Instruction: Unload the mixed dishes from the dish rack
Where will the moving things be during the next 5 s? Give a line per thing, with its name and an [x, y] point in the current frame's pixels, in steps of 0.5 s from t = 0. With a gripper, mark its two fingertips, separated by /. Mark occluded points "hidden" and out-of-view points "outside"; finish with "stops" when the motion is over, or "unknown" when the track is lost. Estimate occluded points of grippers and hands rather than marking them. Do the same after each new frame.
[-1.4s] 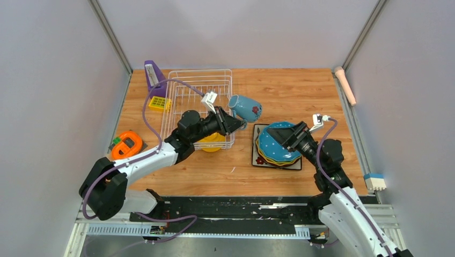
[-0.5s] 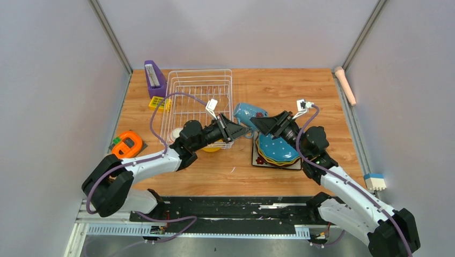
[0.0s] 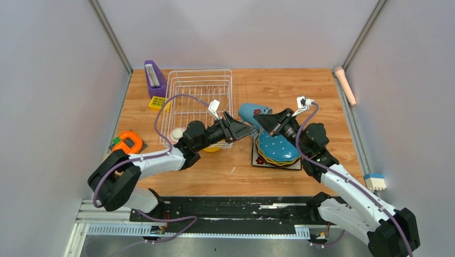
blue floral mug: [255, 115] [256, 112] [258, 108] [258, 106] [255, 106] [251, 104] stops
robot's left gripper: [251, 131]/[256, 128] [236, 127]/[247, 125] [197, 126]/[216, 123] [188, 130]/[208, 127] [187, 131]/[207, 128] [187, 131]/[207, 128] [187, 131]/[208, 129] [194, 132]/[215, 131] [199, 132]/[218, 132] [202, 133]/[221, 134] [203, 133]/[219, 134]
robot's right gripper: [255, 115]/[255, 115] [262, 99]/[263, 99] [255, 101]/[257, 101] [252, 106]/[253, 105] [250, 108]/[251, 107] [247, 105]/[250, 103] [238, 104]/[254, 93] [268, 103]/[291, 102] [291, 131]/[312, 138] stops

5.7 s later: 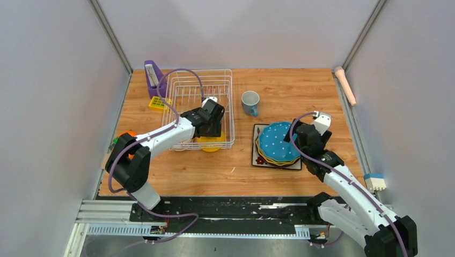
yellow bowl: [212, 139] [210, 137] [207, 127] [207, 122] [218, 128] [226, 125] [235, 123] [250, 128] hidden [241, 167] [241, 167]
robot's left gripper: [204, 132]/[217, 133] [203, 131]/[215, 132] [197, 123]/[210, 122] [192, 119]/[205, 118] [204, 121]/[215, 123] [210, 121]/[219, 124] [198, 121]/[215, 123] [180, 132]/[201, 129] [176, 133]/[197, 130] stops
robot's right gripper: [290, 132]/[312, 140] [291, 132]/[312, 140] [287, 131]/[308, 139] [255, 125]/[268, 129] [228, 130]/[234, 129] [225, 126]/[225, 126] [235, 123]/[235, 123] [243, 138]/[243, 138] [239, 179]/[239, 178] [237, 178]/[238, 177] [231, 184]/[239, 173]

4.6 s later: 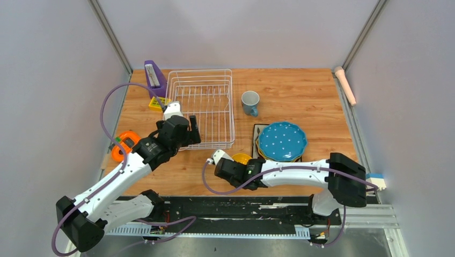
red and white patterned bowl: hidden hidden hidden hidden [181, 137] [182, 136] [183, 135] [184, 133] [193, 127] [210, 124] [218, 122]
robot's left gripper: [176, 135]/[197, 132] [176, 136]/[197, 133] [175, 137]/[195, 133] [171, 135]/[191, 130] [172, 134]/[188, 129] [173, 135]/[187, 132] [175, 134]/[186, 131] [174, 132]/[186, 129] [179, 125]/[190, 122] [199, 124]/[207, 123] [206, 122]/[211, 122]
robot's right gripper: [236, 178]/[237, 177] [229, 184]/[239, 171] [232, 152]/[252, 143] [270, 128]/[289, 135] [269, 131]/[289, 138] [274, 130]/[293, 137] [274, 132]/[294, 139] [274, 132]/[294, 139] [265, 133]/[284, 138] [234, 130]/[246, 131] [221, 128]/[225, 129]

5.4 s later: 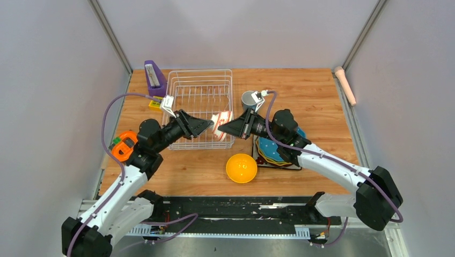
red and white patterned bowl: [222, 125] [229, 132] [237, 140] [241, 159] hidden hidden hidden [242, 167] stops
robot's left gripper: [208, 122]/[213, 121] [192, 122]/[206, 119] [172, 135]/[191, 129] stops
robot's right gripper: [219, 127]/[220, 127] [229, 131]/[230, 130] [234, 153]/[235, 152] [240, 169]/[240, 168] [238, 173]/[239, 172] [236, 177]/[238, 175] [228, 179]/[239, 167] [222, 176]/[237, 160] [230, 168]/[248, 155] [228, 176]/[245, 162] [226, 174]/[236, 166]

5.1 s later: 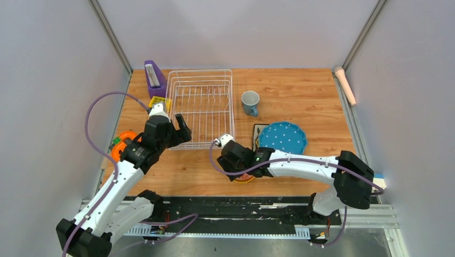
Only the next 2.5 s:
robot's right gripper: [227, 174]/[235, 167] [230, 171]/[234, 168] [231, 173]/[237, 168] [223, 168]/[243, 155] [275, 132]/[295, 139] [285, 134]/[304, 144]

